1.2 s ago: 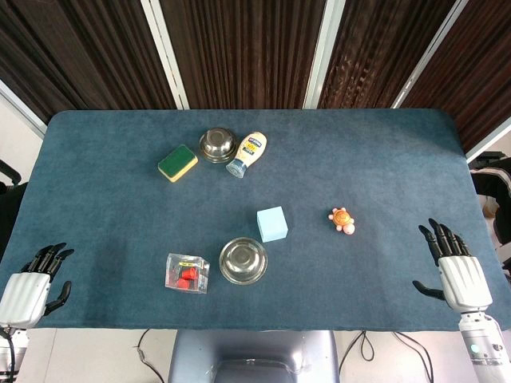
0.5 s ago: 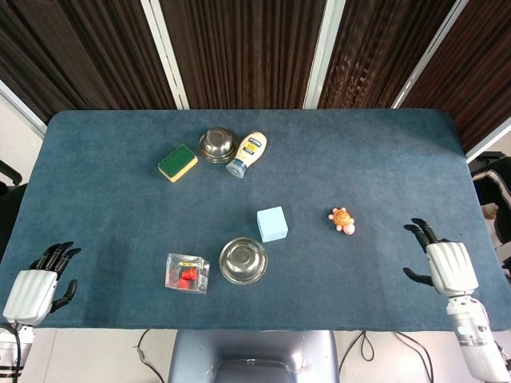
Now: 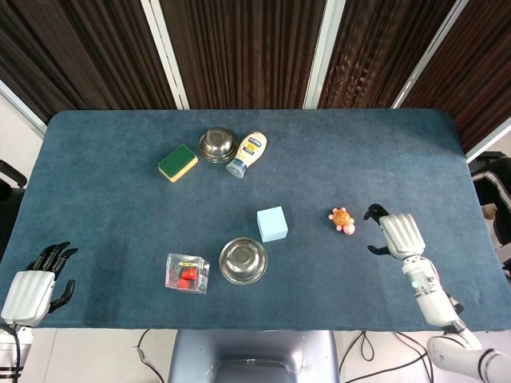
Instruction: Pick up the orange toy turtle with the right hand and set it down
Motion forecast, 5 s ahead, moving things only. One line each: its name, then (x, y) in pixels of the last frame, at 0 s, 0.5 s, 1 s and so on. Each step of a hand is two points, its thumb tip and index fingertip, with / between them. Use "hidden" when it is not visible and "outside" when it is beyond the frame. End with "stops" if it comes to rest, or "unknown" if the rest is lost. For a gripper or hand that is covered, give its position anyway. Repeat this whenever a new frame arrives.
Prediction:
orange toy turtle: (343, 220) (342, 220) (340, 219) (339, 219) (337, 222) (338, 222) (336, 220) (334, 218) (333, 217) (332, 217) (330, 221)
right hand: (368, 247)/(365, 219) (351, 237)/(350, 214) (343, 234)/(343, 213) (342, 231)/(342, 215) (339, 232)/(341, 218) (342, 236)/(342, 212) (344, 243)/(343, 194) (343, 233)/(344, 195) (338, 230)/(340, 204) (334, 228)/(336, 212) (334, 234)/(335, 204)

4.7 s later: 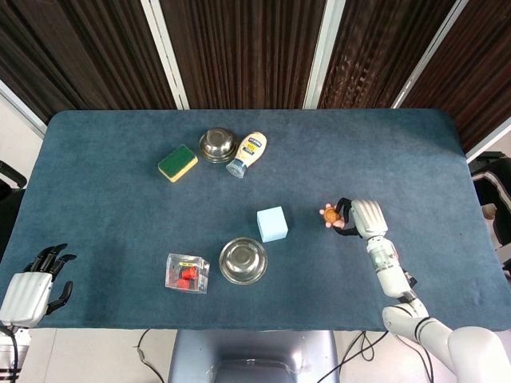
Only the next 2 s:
orange toy turtle: (332, 216) (328, 224) stops
right hand: (334, 227)/(337, 211) (334, 239)/(333, 199) (342, 250)/(339, 199) (389, 267)/(393, 213) (418, 277)/(426, 222)

